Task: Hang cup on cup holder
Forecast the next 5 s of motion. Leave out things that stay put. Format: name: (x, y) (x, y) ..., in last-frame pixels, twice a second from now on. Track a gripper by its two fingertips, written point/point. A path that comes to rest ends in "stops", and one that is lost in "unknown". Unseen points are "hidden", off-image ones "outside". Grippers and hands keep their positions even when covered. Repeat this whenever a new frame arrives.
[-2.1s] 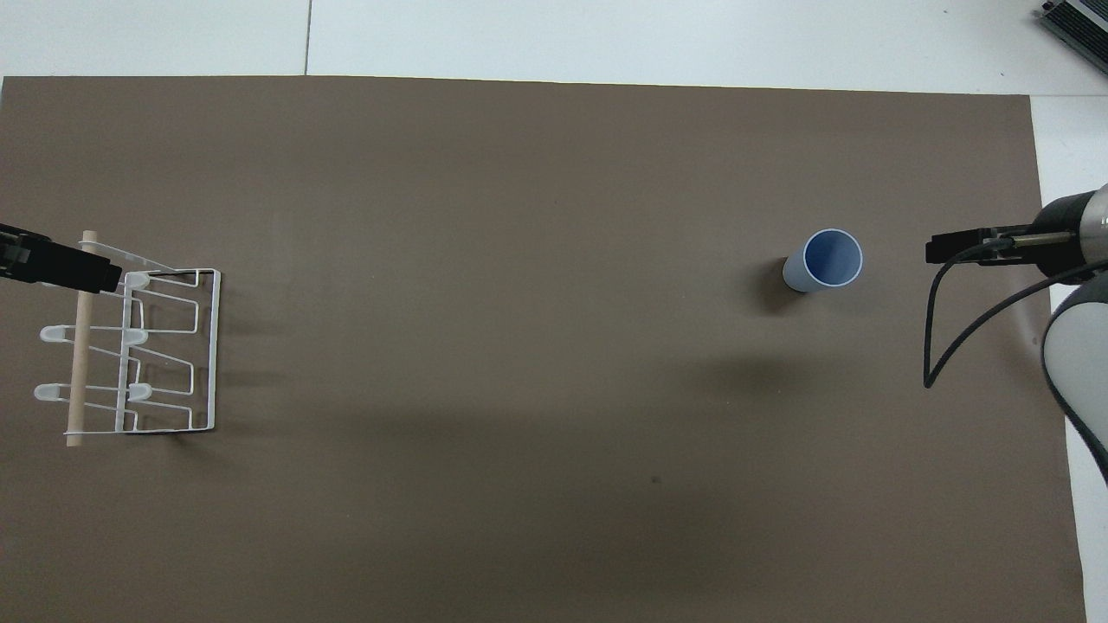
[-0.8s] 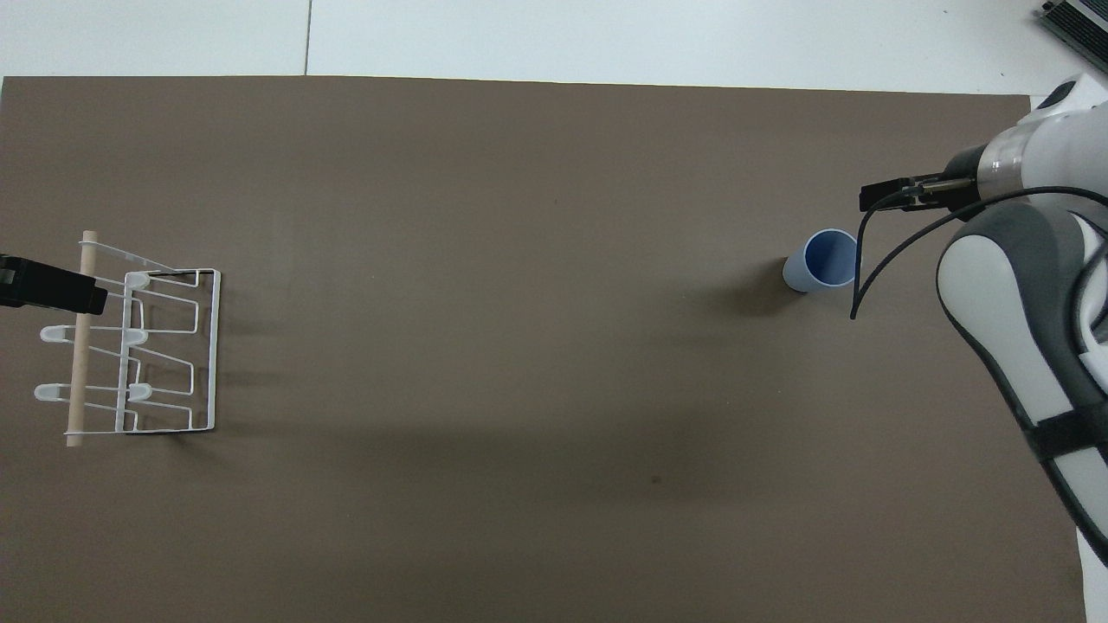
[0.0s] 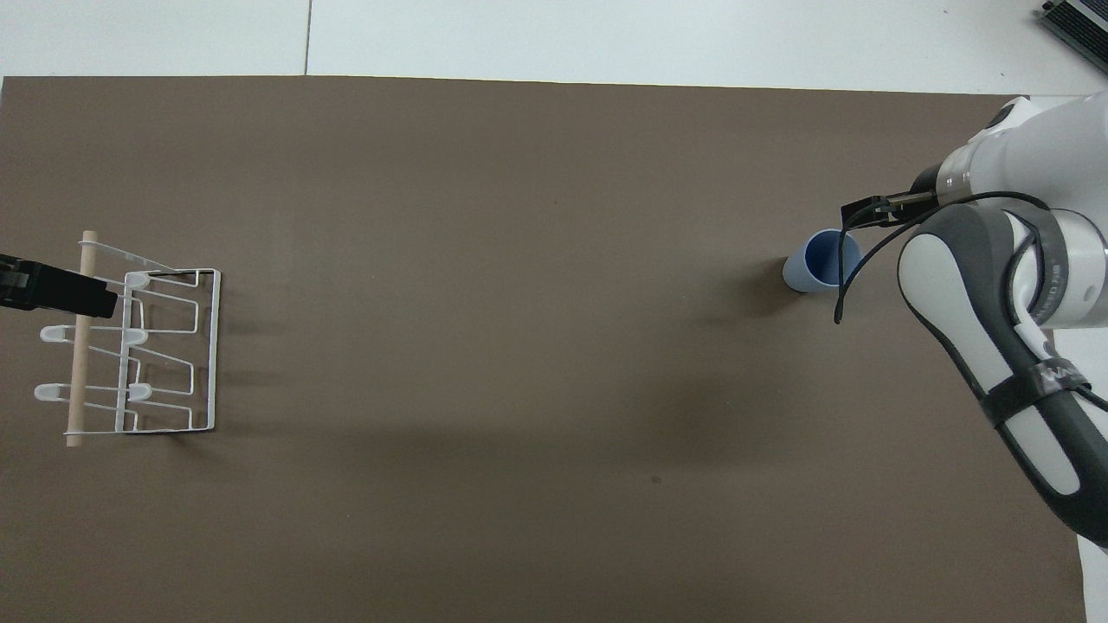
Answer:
blue plastic cup: (822, 261) (822, 261) (822, 261) (821, 258) (819, 251) (823, 239) (797, 219) (721, 208) (641, 233) (537, 280) (428, 310)
robot's left gripper: (102, 302)/(1, 286) (101, 304)/(0, 288) (103, 306)/(3, 290) (103, 307)/(2, 290) (99, 306)/outside (98, 306)/outside (97, 306)/outside (97, 306)/outside (98, 315)/outside (103, 346)/(5, 323) (147, 370)/(79, 312)
robot's right gripper: (915, 217)/(847, 224) (891, 242)/(828, 248) (886, 245)/(829, 251) (865, 251)/(840, 251) (850, 251)/(846, 251) (868, 235)/(864, 235) (848, 214)/(844, 214) (757, 211)/(754, 210) (621, 258)/(618, 258) (504, 306)/(500, 306) (456, 316)/(452, 316)

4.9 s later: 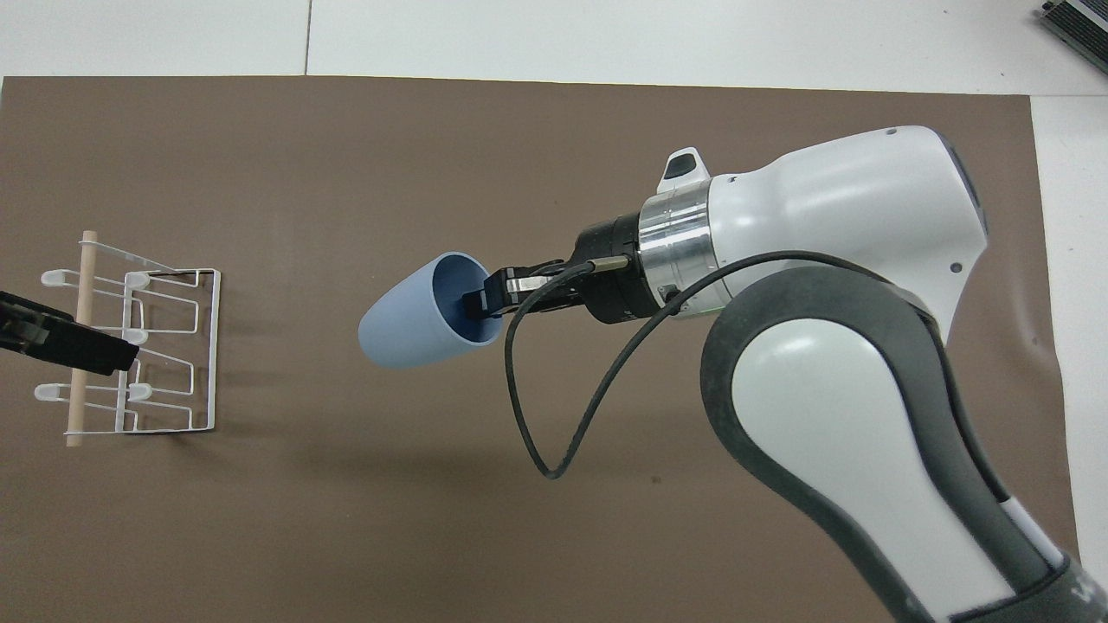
blue plastic cup: (429, 310) (421, 311) (417, 311) (418, 313) (421, 318) (429, 326) (438, 333) (403, 322) (311, 308) (193, 298) (118, 286)
robot's left gripper: (141, 366)/(66, 313) (217, 391)/(177, 310) (340, 397)/(319, 302) (394, 395)/(371, 303) (412, 384)/(388, 298) (411, 373)/(392, 305) (425, 384)/(407, 315) (372, 368)/(354, 301) (243, 345)/(222, 281) (126, 336)/(109, 271) (69, 325)/(59, 258)
robot's right gripper: (457, 315)/(452, 316) (457, 311)/(453, 312) (456, 312)/(452, 312) (456, 313)/(452, 313) (457, 318)/(453, 318) (458, 322)/(454, 322) (484, 311)/(436, 308) (517, 278)/(457, 268) (676, 189)/(616, 171) (836, 153)/(759, 154) (978, 185)/(890, 188)

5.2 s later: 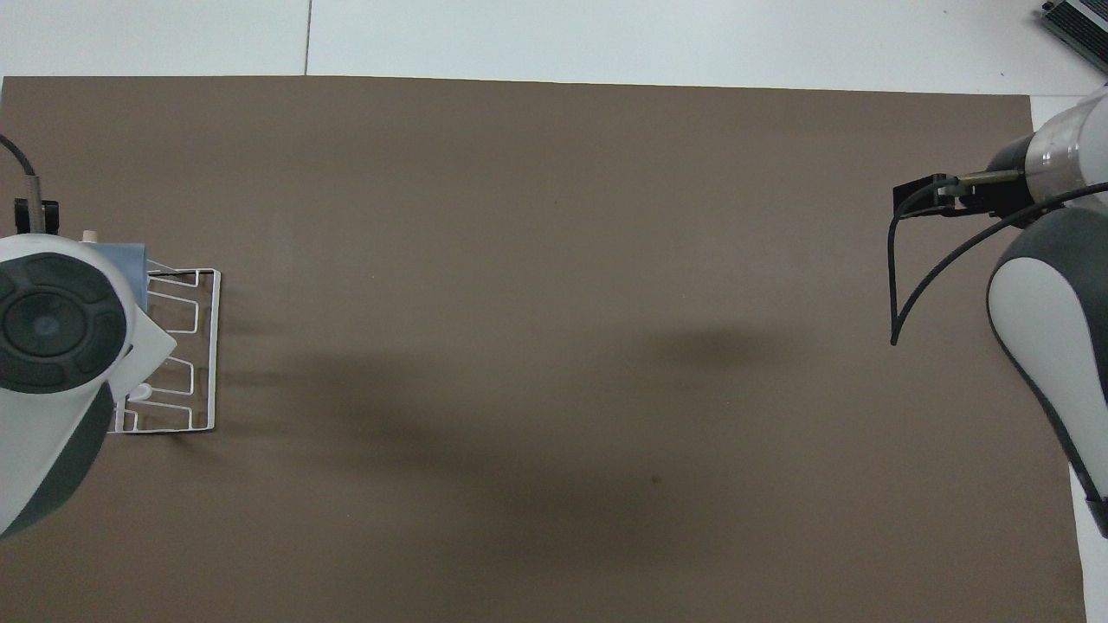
blue plastic cup: (100, 280) (76, 272) hidden (73, 272) (75, 272) (78, 273) hidden hidden (178, 291) stops
robot's left gripper: (38, 311)/(35, 244) (55, 292)/(57, 229) (31, 291)/(35, 228) (37, 288)/(43, 227) (37, 288)/(42, 228) (41, 292)/(46, 225) (44, 298)/(45, 217) (63, 340)/(6, 265) (127, 369)/(33, 331) (150, 347)/(52, 337) (140, 318)/(43, 314)
robot's right gripper: (990, 206)/(900, 209) (995, 237)/(907, 237) (982, 244)/(896, 243) stops

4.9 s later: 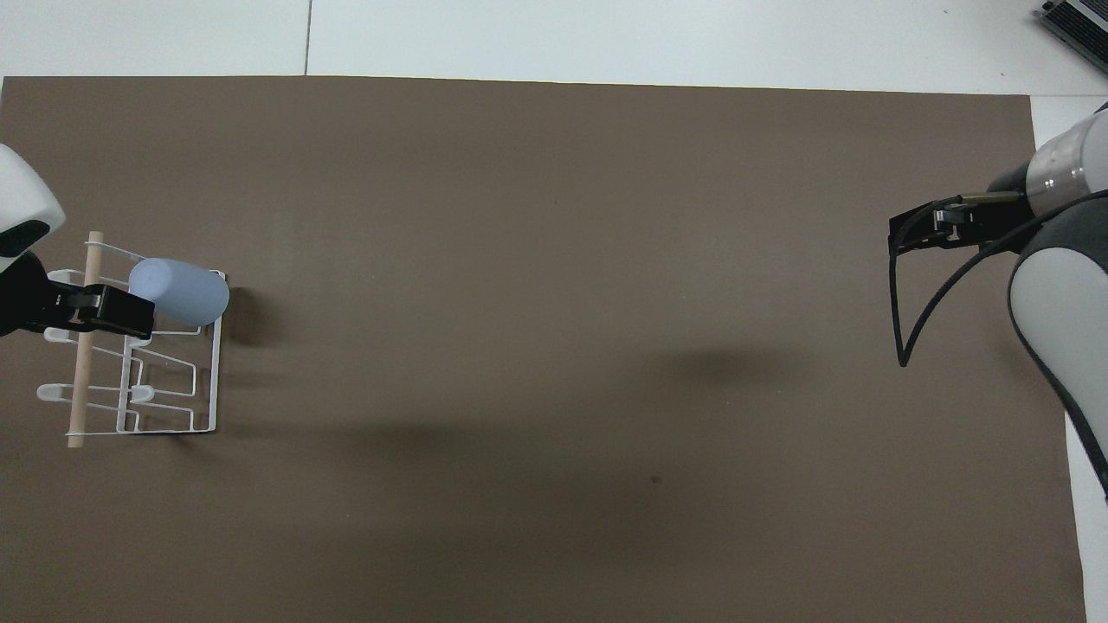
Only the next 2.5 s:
robot's left gripper: (141, 326)/(42, 320) (108, 287)/(14, 292) (96, 290)/outside (126, 300)/(28, 300) stops

